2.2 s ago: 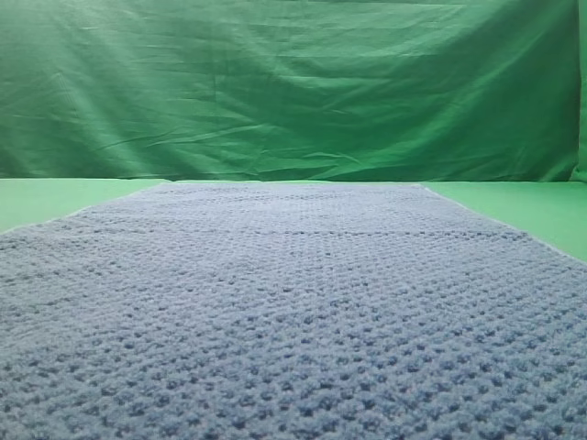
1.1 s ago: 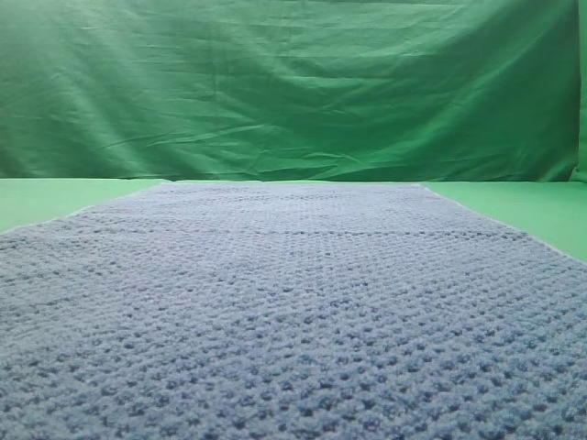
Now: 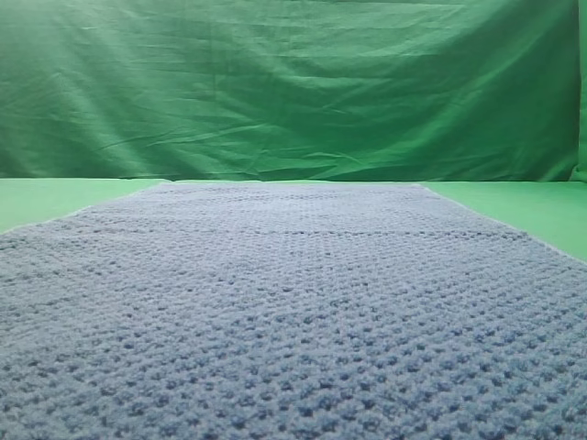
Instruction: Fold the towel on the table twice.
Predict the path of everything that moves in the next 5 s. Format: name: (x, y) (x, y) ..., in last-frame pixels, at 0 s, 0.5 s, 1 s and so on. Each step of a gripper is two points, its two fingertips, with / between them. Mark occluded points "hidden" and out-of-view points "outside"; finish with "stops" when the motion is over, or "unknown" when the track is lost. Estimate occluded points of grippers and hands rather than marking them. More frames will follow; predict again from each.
left gripper: outside outside outside outside outside outside outside outside (30, 203)/(47, 199) (17, 213)/(36, 211) (7, 215)/(69, 212)
right gripper: outside outside outside outside outside outside outside outside (522, 185)/(540, 188) (508, 204)/(533, 206) (482, 218)/(558, 221)

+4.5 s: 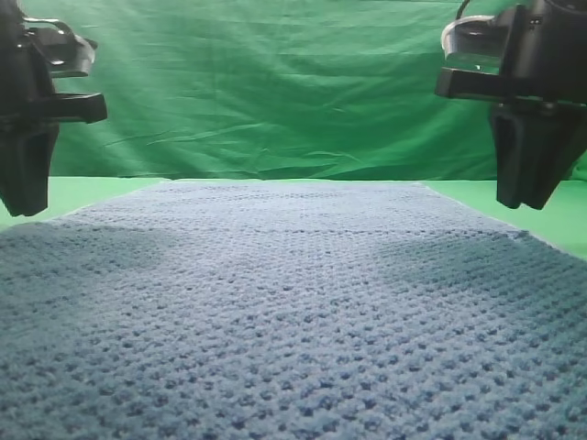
blue textured towel: (293, 315) (293, 315) (293, 315) (293, 315) (293, 315) (293, 307) (297, 243) (297, 145) (303, 97) (295, 89) (284, 87)
left gripper: (16, 214)/(36, 212) (7, 215)/(70, 212) (2, 220)/(88, 218) (13, 226)/(69, 227) (25, 226)/(47, 229) (42, 174)/(61, 177) (67, 58)/(86, 61) outside outside outside outside
right gripper: (507, 204)/(534, 206) (481, 218)/(559, 222) (470, 230)/(570, 233) (485, 236)/(547, 237) (498, 236)/(520, 236) (492, 188)/(512, 187) (476, 39)/(495, 35) outside outside outside outside

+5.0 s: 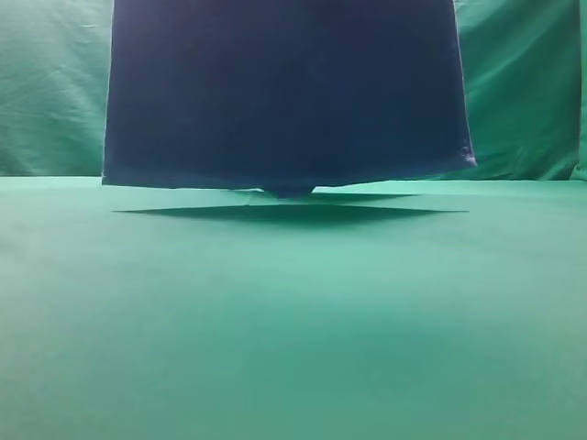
blue textured towel: (284, 86) (278, 95) (277, 101) (279, 104) (282, 106) (284, 121) (291, 152) (293, 161) (301, 173) (303, 186) (303, 197)

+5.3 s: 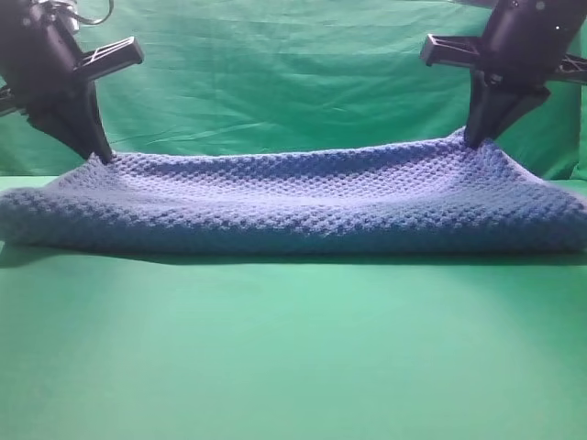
blue textured towel: (303, 203) (299, 207) (294, 213) stops
left gripper: (95, 162)/(107, 160) (106, 173)/(119, 171) (73, 180)/(156, 157) (113, 66)/(148, 47) outside outside outside outside outside outside outside
right gripper: (471, 146)/(483, 145) (471, 158)/(483, 157) (442, 97)/(532, 103) (449, 0)/(523, 2) outside outside outside outside outside outside outside

